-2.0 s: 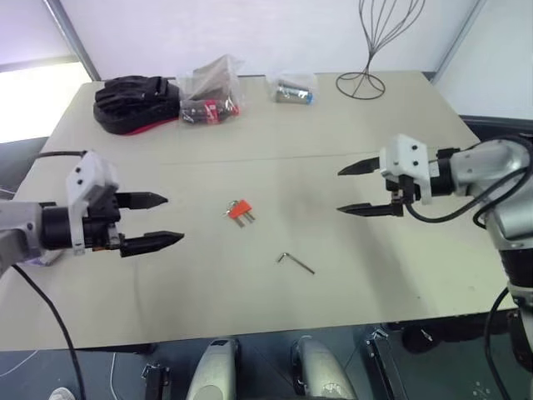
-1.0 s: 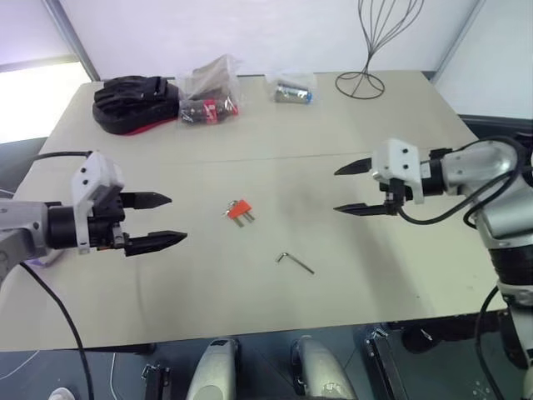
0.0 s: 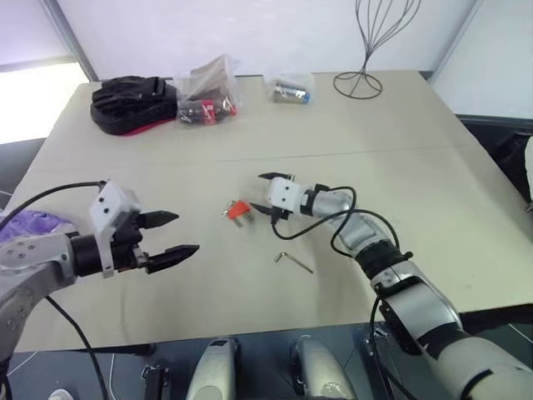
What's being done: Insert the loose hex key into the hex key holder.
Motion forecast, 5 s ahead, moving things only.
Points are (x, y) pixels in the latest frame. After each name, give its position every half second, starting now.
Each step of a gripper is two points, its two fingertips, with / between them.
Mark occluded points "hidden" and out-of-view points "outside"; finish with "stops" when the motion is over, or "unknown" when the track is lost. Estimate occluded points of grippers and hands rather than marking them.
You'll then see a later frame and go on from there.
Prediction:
orange hex key holder: (237, 211) (232, 212) (226, 214) (222, 215) (221, 215) (224, 206) (242, 168) (236, 160) stops
left gripper: (179, 216)/(200, 247) (180, 216)/(202, 247) (175, 218)/(197, 249) (173, 216)/(195, 246) (171, 212)/(194, 242) (179, 198)/(202, 229) (215, 146)/(236, 176) (236, 143)/(252, 173) (237, 143)/(254, 173) (242, 151)/(245, 157) (241, 152)/(245, 159)
right gripper: (257, 176)/(249, 202) (252, 187)/(246, 215) (237, 195)/(230, 224) (230, 198)/(223, 225) (231, 202)/(224, 223) (231, 198)/(230, 211) (249, 157)/(255, 171) (243, 148)/(250, 163) (243, 147)/(250, 163) (245, 146)/(251, 163) (259, 150)/(263, 177)

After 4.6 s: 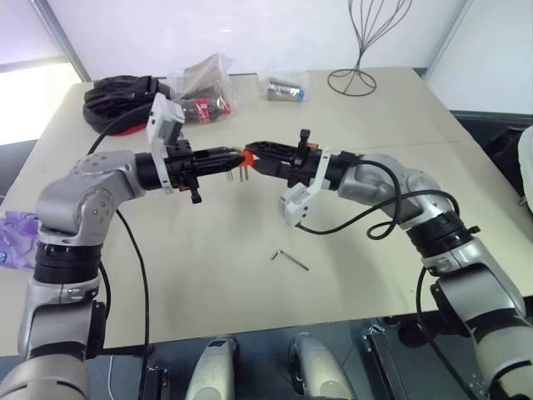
orange hex key holder: (237, 161) (237, 162) (235, 166) (229, 177) (222, 179) (218, 178) (217, 175) (225, 159) (231, 159) stops
silver L-shaped hex key: (290, 259) (291, 259) (292, 258) (293, 258) (294, 258) (295, 244) (297, 221) (278, 65) (241, 112) (246, 124) (248, 127)
left gripper: (242, 151)/(245, 157) (241, 152)/(245, 159) (239, 156)/(244, 163) (233, 167)/(238, 174) (226, 170)/(230, 177) (222, 168)/(226, 175) (221, 166)/(226, 173) (227, 150)/(232, 157) (233, 150)/(238, 157) stops
right gripper: (245, 146)/(251, 163) (262, 150)/(266, 181) (281, 167)/(282, 206) (299, 224)/(290, 255) (290, 241)/(280, 267) (287, 236)/(284, 247) (289, 215)/(290, 220) (293, 42)/(288, 47) (249, 91)/(244, 97) (251, 101)/(247, 107) (253, 104)/(249, 110)

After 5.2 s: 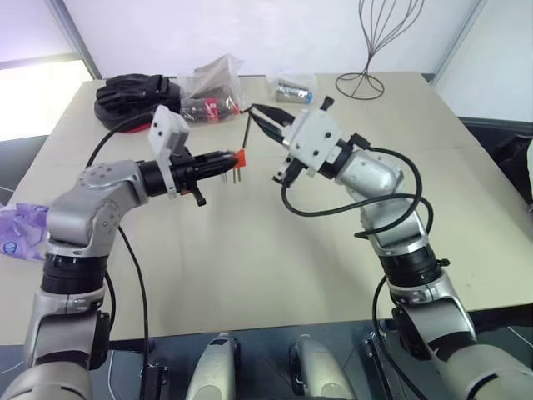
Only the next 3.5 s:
orange hex key holder: (231, 162) (231, 162) (232, 163) (232, 164) (233, 164) (262, 182) (286, 202) (307, 221)
silver L-shaped hex key: (247, 127) (244, 130) (244, 133) (245, 139) (243, 159) (272, 184) (295, 202) (316, 220)
left gripper: (234, 153)/(238, 160) (234, 153)/(239, 160) (235, 154)/(240, 161) (234, 155)/(241, 162) (234, 155)/(240, 162) (264, 173)/(269, 180) (289, 191)/(295, 197) (310, 208)/(318, 213)
right gripper: (252, 104)/(248, 110) (249, 107)/(245, 113) (248, 110)/(245, 117) (249, 117)/(245, 123) (250, 117)/(236, 158) (310, 162)/(299, 209) (335, 176)/(323, 221) (346, 179)/(332, 224)

